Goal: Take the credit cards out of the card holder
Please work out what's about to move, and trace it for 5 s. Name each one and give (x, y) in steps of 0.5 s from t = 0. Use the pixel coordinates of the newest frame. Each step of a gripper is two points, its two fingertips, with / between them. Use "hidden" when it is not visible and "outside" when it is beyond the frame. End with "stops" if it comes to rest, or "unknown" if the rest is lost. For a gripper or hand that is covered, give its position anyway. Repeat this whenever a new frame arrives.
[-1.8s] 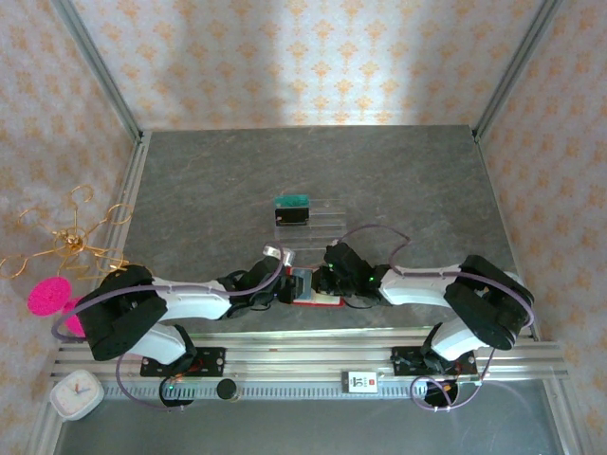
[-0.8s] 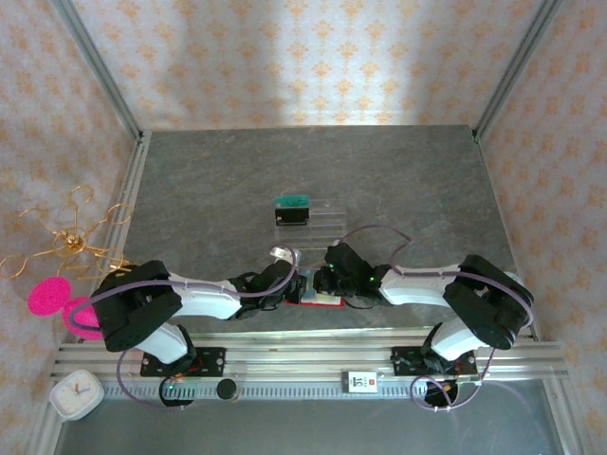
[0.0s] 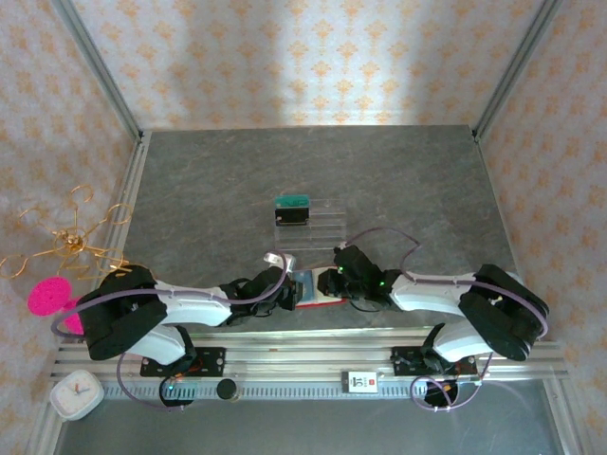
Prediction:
red card holder: (316, 286) (316, 286) (317, 285) (317, 285) (317, 285) (317, 285) (318, 285) (312, 287) (304, 288) stops
blue VIP card: (303, 286) (305, 285) (307, 284) (307, 284) (307, 285) (307, 285) (306, 285) (299, 288) (291, 288) stops
robot's left gripper: (295, 286)/(301, 287) (299, 284)/(302, 284) (302, 282)/(302, 283) (302, 283)/(303, 283) (303, 283)/(303, 283) (303, 284)/(303, 284) (301, 288)/(301, 288) (293, 287)/(303, 289) (277, 285)/(293, 287) (261, 289)/(271, 289) (269, 279)/(279, 280)
robot's right gripper: (319, 282)/(323, 283) (314, 282)/(318, 283) (317, 281)/(320, 282) (319, 282)/(322, 283) (319, 282)/(319, 282) (324, 281)/(324, 281) (320, 279)/(325, 280) (315, 280)/(323, 280) (306, 278)/(314, 277) (316, 280)/(321, 280) (308, 266)/(318, 265)

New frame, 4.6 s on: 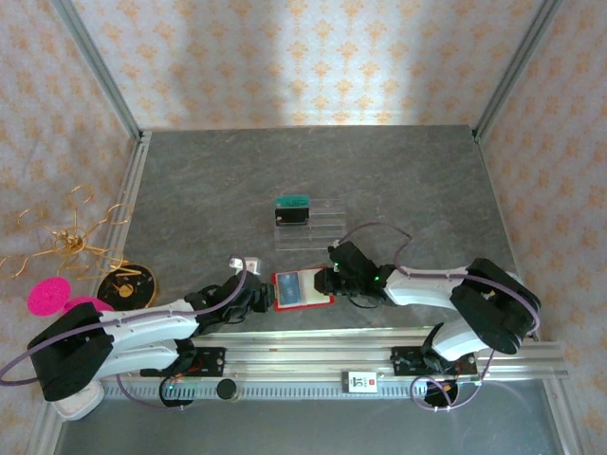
blue VIP card: (288, 288) (289, 288) (289, 288) (290, 287) (291, 287) (290, 287) (293, 285) stops
robot's left gripper: (263, 288)/(272, 288) (268, 279)/(280, 280) (275, 280)/(279, 280) (280, 283)/(281, 283) (281, 282)/(281, 282) (281, 282)/(281, 282) (281, 281)/(282, 281) (281, 276)/(282, 276) (294, 271)/(294, 271) (292, 274)/(292, 274) (290, 280)/(290, 280)
robot's right gripper: (317, 281)/(322, 281) (304, 270)/(314, 269) (292, 277)/(299, 277) (294, 280)/(300, 281) (295, 281)/(301, 281) (292, 282)/(299, 282) (298, 279)/(305, 279) (302, 273)/(309, 273) (309, 280)/(314, 281) stops

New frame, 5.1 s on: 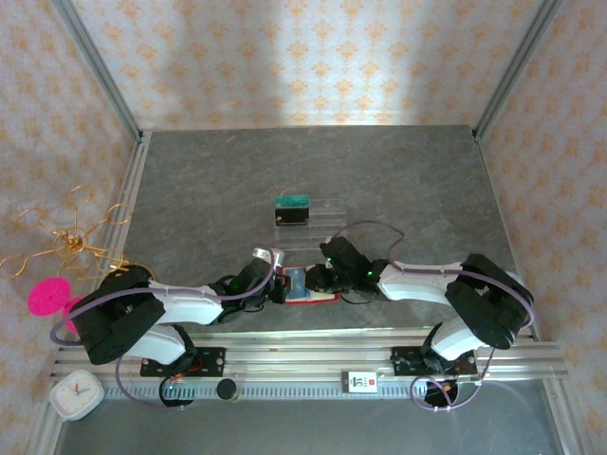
blue VIP card: (297, 283) (298, 283) (299, 283) (307, 282) (319, 274) (322, 249) (305, 259) (296, 264) (294, 268) stops
robot's left gripper: (290, 280)/(291, 280) (290, 280)/(291, 280) (291, 280)/(291, 280) (292, 280)/(292, 280) (292, 281)/(293, 281) (281, 264)/(294, 266) (282, 274)/(294, 278) (286, 267)/(292, 273) (286, 265)/(289, 269) stops
robot's right gripper: (307, 281)/(311, 282) (306, 284)/(310, 284) (306, 284)/(310, 285) (314, 285)/(314, 285) (329, 280)/(329, 280) (330, 251)/(330, 251) (315, 260)/(315, 260) (307, 264)/(307, 264) (306, 270)/(306, 270) (305, 270)/(305, 270) (299, 269)/(302, 266)

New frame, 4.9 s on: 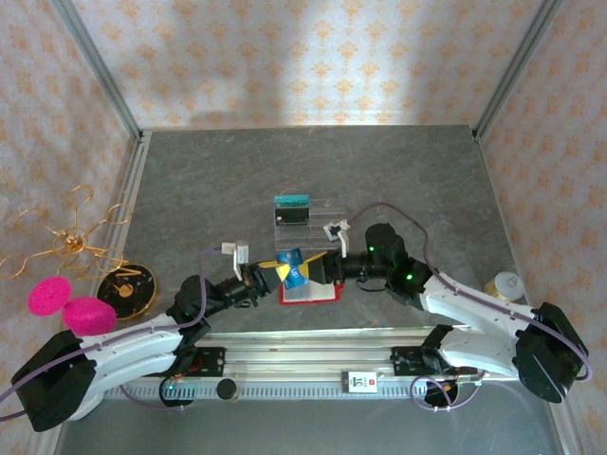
blue VIP card: (292, 268) (304, 257) (351, 240) (345, 234) (334, 220) (315, 196) (304, 174) (313, 185) (315, 191) (318, 197) (318, 196)
robot's left gripper: (289, 266)/(289, 266) (284, 260)/(290, 267) (273, 255)/(284, 263) (266, 253)/(280, 263) (265, 253)/(280, 263) (262, 254)/(279, 261) (262, 235)/(284, 242) (252, 225)/(277, 229) stops
robot's right gripper: (300, 268)/(304, 265) (310, 251)/(310, 251) (364, 228)/(364, 228) (350, 234)/(350, 234) (348, 230)/(348, 230) (323, 199)/(323, 199) (311, 170)/(311, 170) (321, 187)/(321, 187) (322, 191)/(322, 191) (325, 197)/(325, 197) (326, 195)/(326, 195)

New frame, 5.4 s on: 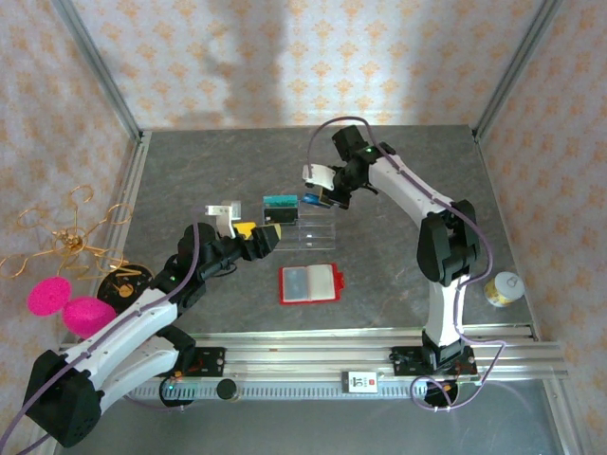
robot's left gripper: (255, 224)/(278, 226) (255, 223)/(277, 226) (251, 227)/(271, 228) (250, 245)/(267, 242) (248, 249)/(263, 245) (254, 255)/(265, 252) (274, 272)/(274, 272) (302, 279)/(302, 279) (311, 277)/(312, 277) (289, 282)/(290, 282) (282, 285)/(282, 285)
robot's right gripper: (322, 200)/(322, 200) (316, 199)/(319, 189) (301, 185)/(309, 177) (296, 278)/(306, 272) (285, 279)/(296, 273) (294, 280)/(294, 280) (293, 277)/(293, 277) (311, 263)/(319, 261) (318, 272)/(318, 272) (323, 283)/(323, 283) (325, 281)/(331, 281)

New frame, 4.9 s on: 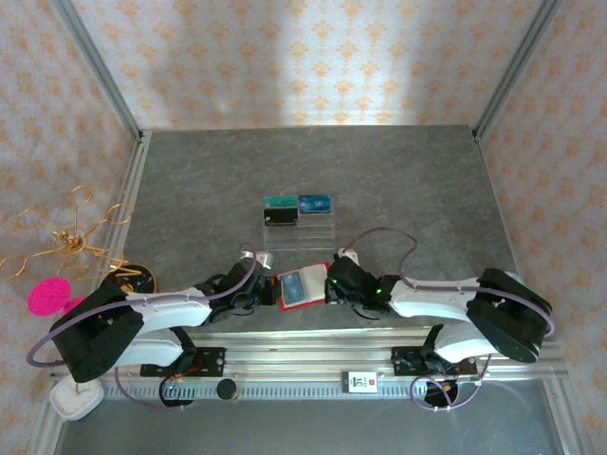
robot's left gripper: (281, 286)/(281, 286) (283, 283)/(283, 283) (284, 282)/(284, 282) (284, 281)/(284, 281) (284, 281)/(284, 281) (284, 280)/(284, 280) (284, 280)/(284, 280) (281, 280)/(281, 280) (293, 279)/(293, 279) stops
robot's right gripper: (329, 285)/(329, 285) (298, 269)/(304, 268) (301, 276)/(307, 275) (298, 276)/(304, 276) (299, 276)/(304, 275) (299, 279)/(305, 278) (298, 279)/(304, 279) (302, 276)/(311, 275) (305, 276)/(311, 275) stops

